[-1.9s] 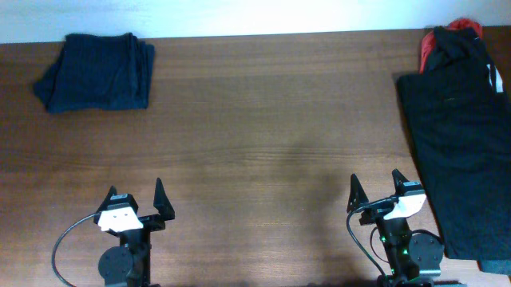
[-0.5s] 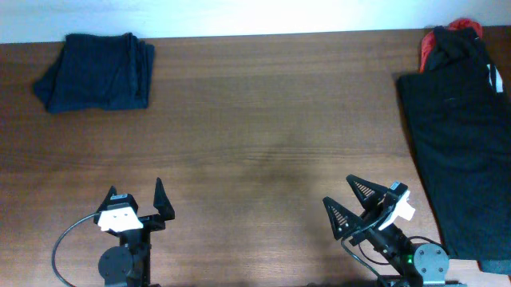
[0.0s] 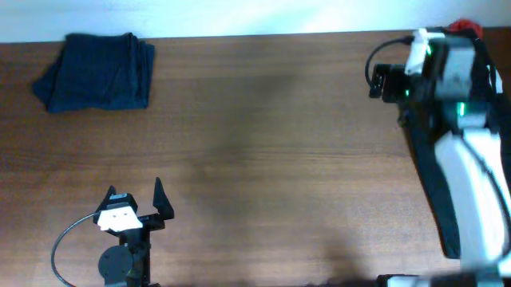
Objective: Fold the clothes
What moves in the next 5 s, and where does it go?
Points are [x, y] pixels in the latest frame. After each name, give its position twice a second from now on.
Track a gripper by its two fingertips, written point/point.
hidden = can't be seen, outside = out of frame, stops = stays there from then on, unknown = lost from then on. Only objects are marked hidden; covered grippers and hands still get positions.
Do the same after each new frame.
black shorts: [467, 163] [467, 163] [467, 163] [422, 162] [310, 160] [264, 159] [260, 159] [305, 157] [335, 159] stops
left gripper: [113, 187]/[158, 178] [113, 187]/[158, 178] [113, 187]/[158, 178] [113, 187]/[158, 178] [113, 187]/[158, 178] [113, 187]/[158, 178] [113, 187]/[158, 178] [113, 187]/[158, 178] [113, 187]/[158, 178] [170, 179]/[208, 199] [202, 163]/[224, 185]
right gripper: [402, 108]/[407, 76] [404, 104]/[407, 78] [405, 98]/[407, 82] [356, 103]/[358, 96] [233, 130]/[236, 124] [285, 154]/[291, 135] [345, 171]/[350, 156] [391, 122]/[394, 116] [402, 116]/[411, 94] [409, 118]/[414, 94] [409, 118]/[414, 94]

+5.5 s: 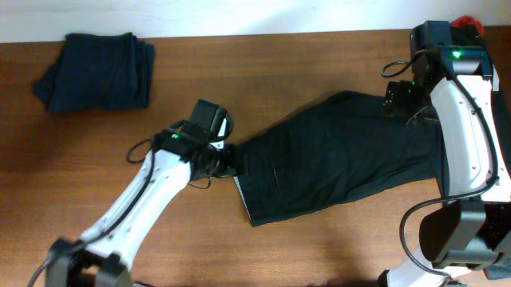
black shorts: [335, 159] [304, 160] [272, 161] [234, 151] [265, 153] [268, 150] [235, 140] [213, 131] [231, 131] [250, 131] [250, 131]
left gripper: [234, 148]/[240, 171] [205, 148]/[211, 162] [177, 147]/[182, 152] [169, 116]/[174, 119] [273, 134]/[278, 137] [228, 112]/[232, 115] [187, 106]/[192, 108] [164, 103]/[170, 105] [211, 110]/[221, 115] [257, 117]/[271, 125] [254, 140]/[267, 147]

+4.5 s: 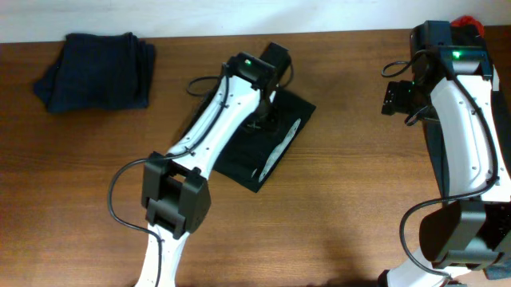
black shorts: [250, 131] [250, 131] [282, 147] [282, 147] [269, 141] [227, 117] [143, 67] [118, 66] [97, 67] [94, 69] [98, 73]
left gripper: [257, 117]/[271, 125] [254, 140]/[267, 147] [302, 132]/[313, 142] [223, 86]/[234, 106] [222, 101]/[228, 112] [195, 90]/[199, 95] [130, 41]/[136, 45] [107, 39]/[113, 41] [86, 40]/[92, 41] [101, 47]/[118, 49] [109, 74]/[128, 79]

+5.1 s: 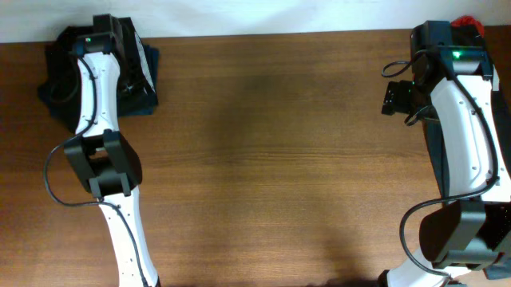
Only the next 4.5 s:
left gripper: [110, 80]/[129, 84] [120, 80]/[156, 88] [164, 120]/[172, 155] [124, 155]/[168, 163] [121, 183]/[168, 179] stops
right gripper: [409, 118]/[414, 94] [409, 118]/[414, 94] [409, 118]/[414, 94] [409, 118]/[414, 94] [409, 118]/[414, 94] [409, 118]/[414, 94] [403, 122]/[409, 95] [388, 135]/[400, 107] [371, 153]/[396, 136] [353, 171]/[391, 164]

